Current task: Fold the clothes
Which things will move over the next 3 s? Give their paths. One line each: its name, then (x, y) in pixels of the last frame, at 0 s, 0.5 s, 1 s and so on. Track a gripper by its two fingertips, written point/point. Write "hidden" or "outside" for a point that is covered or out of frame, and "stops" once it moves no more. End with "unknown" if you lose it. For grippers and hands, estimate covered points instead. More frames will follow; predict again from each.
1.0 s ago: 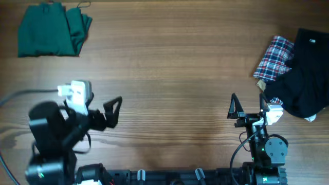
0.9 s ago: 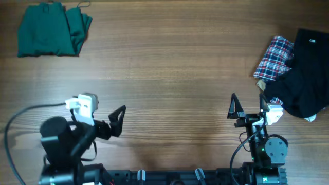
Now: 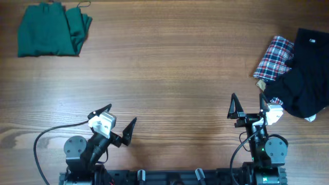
robot's left gripper: (111, 105)/(134, 117) (103, 92)/(131, 108) (100, 91)/(129, 105) (90, 91)/(120, 99) (87, 97)/(115, 99) stops

